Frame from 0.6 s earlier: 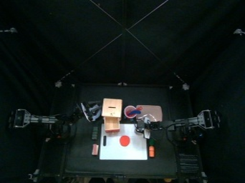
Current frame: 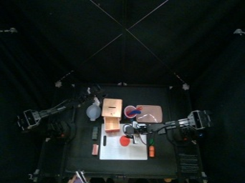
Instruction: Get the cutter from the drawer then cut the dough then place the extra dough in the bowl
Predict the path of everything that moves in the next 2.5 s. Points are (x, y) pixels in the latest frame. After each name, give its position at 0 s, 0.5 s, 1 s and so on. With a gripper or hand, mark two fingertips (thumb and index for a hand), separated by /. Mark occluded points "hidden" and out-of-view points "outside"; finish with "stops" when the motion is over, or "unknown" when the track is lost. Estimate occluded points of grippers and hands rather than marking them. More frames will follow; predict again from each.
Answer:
wooden drawer with red front: (112, 124) (112, 124) (112, 124) (112, 123) (112, 121) (112, 119)
left gripper: (98, 106)/(99, 105) (107, 101)/(109, 100) (108, 103)/(109, 102) stops
right gripper: (134, 122)/(136, 122) (121, 127)/(123, 127) (118, 127)/(119, 127) (114, 124)/(116, 124) stops
human hand: (81, 182)/(76, 174) (90, 176)/(87, 165) (91, 178)/(88, 168) stops

